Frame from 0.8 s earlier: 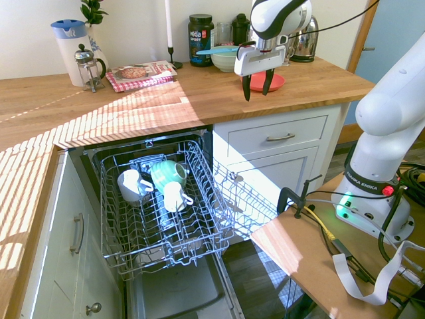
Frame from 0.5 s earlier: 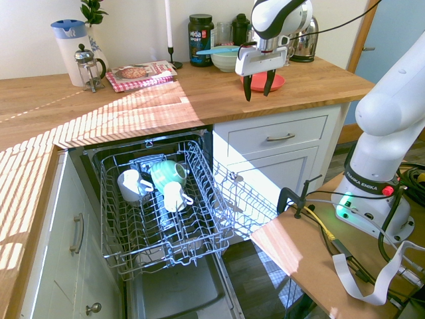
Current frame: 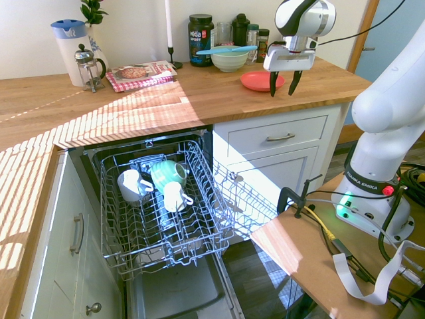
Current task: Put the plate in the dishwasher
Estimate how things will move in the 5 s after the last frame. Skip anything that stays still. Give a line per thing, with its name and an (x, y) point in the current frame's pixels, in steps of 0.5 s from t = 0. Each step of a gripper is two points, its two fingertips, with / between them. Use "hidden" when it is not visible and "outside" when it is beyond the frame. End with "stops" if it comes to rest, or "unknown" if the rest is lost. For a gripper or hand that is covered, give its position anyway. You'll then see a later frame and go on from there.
red plate: (262, 81) (262, 81) (262, 81) (262, 81) (259, 82) (249, 71) (237, 58) (226, 45) (147, 56) (144, 121) (143, 164)
gripper: (289, 93)/(272, 95) (300, 85)/(283, 81) (287, 84)/(273, 77) (284, 84)/(271, 77) (280, 84)/(271, 80) (276, 84)/(273, 83) (275, 80)/(274, 80) (246, 34)/(246, 34) (165, 25)/(165, 25) (145, 90)/(145, 90) (116, 147)/(116, 147)

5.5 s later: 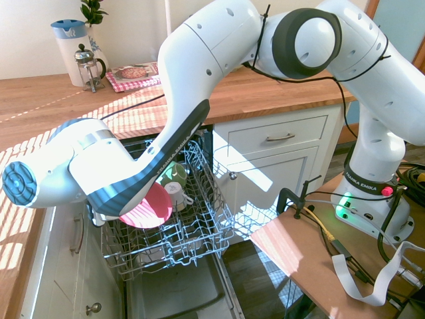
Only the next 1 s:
red plate: (142, 202) (153, 213) (157, 218)
gripper: (124, 173)/(124, 173) (135, 186)/(135, 187) (135, 192)/(135, 193)

